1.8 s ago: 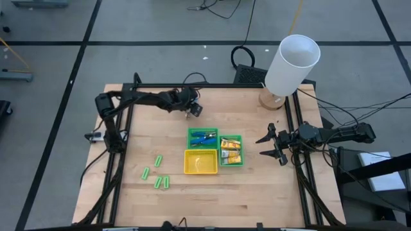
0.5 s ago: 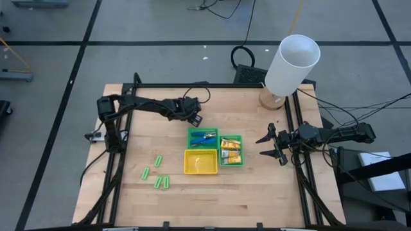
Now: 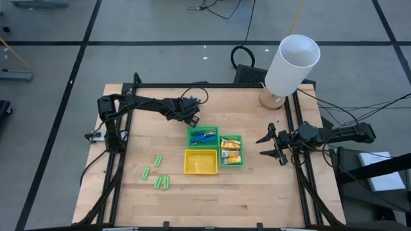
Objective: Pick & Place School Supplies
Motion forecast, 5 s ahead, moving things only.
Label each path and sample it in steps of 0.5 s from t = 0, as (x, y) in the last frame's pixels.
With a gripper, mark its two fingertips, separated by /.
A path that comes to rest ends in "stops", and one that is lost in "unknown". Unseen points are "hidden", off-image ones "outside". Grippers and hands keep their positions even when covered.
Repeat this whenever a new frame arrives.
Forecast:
blue-handled pliers: (189, 106) (192, 106) (194, 107) (196, 105) (200, 102) (207, 111) (213, 123) (213, 134) (211, 138) (209, 138) (208, 138)
robot's left gripper: (182, 114)/(188, 117) (186, 114)/(189, 117) (187, 115)/(189, 117) (189, 114)/(191, 115) (192, 112)/(193, 113) (196, 111)/(197, 112) (201, 128)/(201, 130) (200, 137)/(200, 139) (198, 141)/(198, 143) stops

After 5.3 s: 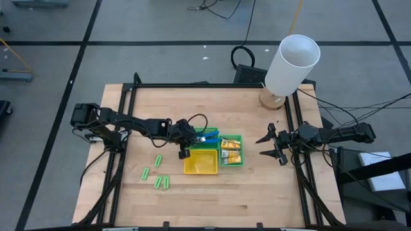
robot's left gripper: (195, 141)/(195, 142) (195, 141)/(195, 142) (195, 141)/(195, 142) (194, 142)/(194, 143) (195, 140)/(195, 145) (195, 138)/(197, 146) (184, 142)/(186, 149) (167, 159)/(171, 163) (148, 169)/(153, 171) (137, 169)/(148, 172) (142, 175)/(150, 178)

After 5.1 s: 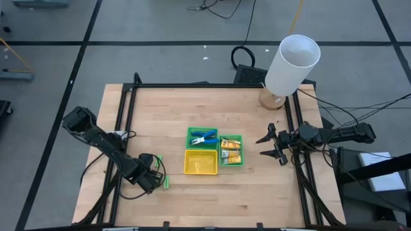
green eraser: hidden hidden hidden hidden (177, 159) (184, 157) (195, 156) (201, 160) (204, 161) stops
robot's left gripper: (143, 175)/(151, 178) (147, 175)/(150, 176) (147, 174)/(150, 175) (155, 166)/(157, 167) (170, 161)/(172, 162) (189, 156)/(189, 159) (197, 153)/(197, 157) (203, 158)/(203, 162) (205, 160)/(205, 164) stops

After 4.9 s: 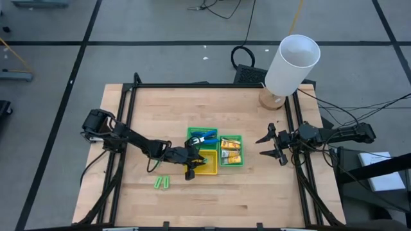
robot's left gripper: (206, 160)/(206, 163) (206, 157)/(207, 162) (204, 156)/(205, 166) (175, 150)/(179, 157) (160, 156)/(165, 158) (164, 158)/(167, 159) (167, 163)/(170, 166) (155, 162)/(162, 164) (153, 160)/(161, 163) (155, 160)/(160, 162) (156, 160)/(160, 161)

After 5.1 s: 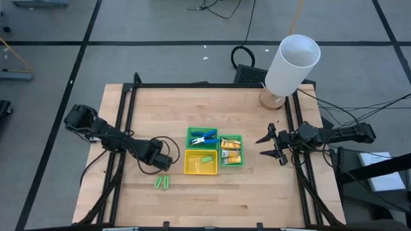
green eraser: hidden hidden (172, 152) (181, 153) (190, 155) (196, 157) (199, 160) (202, 164) stops
robot's left gripper: (156, 160)/(160, 161) (162, 157)/(164, 158) (172, 152)/(175, 153) (187, 150)/(188, 153) (195, 152)/(196, 155) (199, 158)/(199, 162) (200, 162)/(200, 166) stops

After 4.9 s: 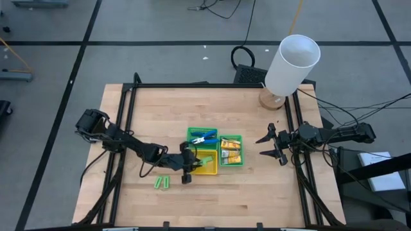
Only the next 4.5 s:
robot's left gripper: (202, 162)/(202, 165) (202, 157)/(203, 166) (201, 164)/(202, 173) (181, 189)/(182, 195) (157, 190)/(163, 194) (157, 175)/(163, 178) (155, 180)/(161, 183) (154, 180)/(161, 184) (150, 177)/(157, 180) (155, 179)/(162, 183)

